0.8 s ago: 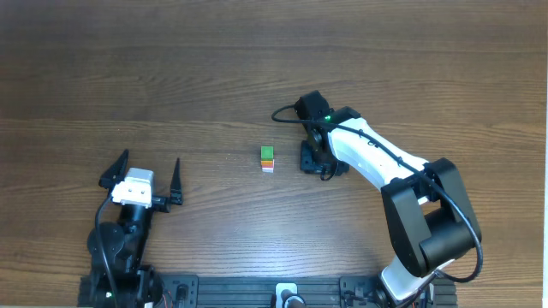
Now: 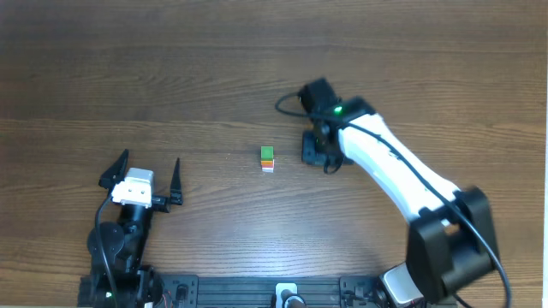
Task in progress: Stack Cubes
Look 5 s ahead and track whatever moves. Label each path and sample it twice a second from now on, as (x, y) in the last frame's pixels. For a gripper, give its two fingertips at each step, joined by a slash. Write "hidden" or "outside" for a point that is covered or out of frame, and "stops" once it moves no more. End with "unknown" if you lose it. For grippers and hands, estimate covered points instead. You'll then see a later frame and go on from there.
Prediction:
robot's right gripper: (317, 159)/(323, 159) (282, 135)/(289, 135) (266, 151)/(272, 150) (264, 152)/(270, 152) (263, 152)/(269, 152) (264, 153)/(270, 153) (262, 153)/(272, 152) (256, 152)/(278, 152) (252, 112)/(295, 110) (350, 55)/(395, 58) (387, 67)/(438, 71)

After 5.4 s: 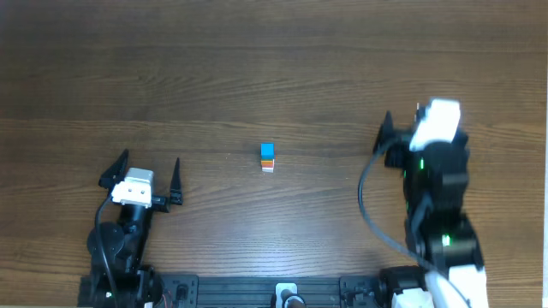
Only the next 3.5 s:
robot's right gripper: (389, 117)/(440, 122) (386, 147)/(436, 151) (380, 158)/(429, 160) (387, 159)/(434, 165) stops

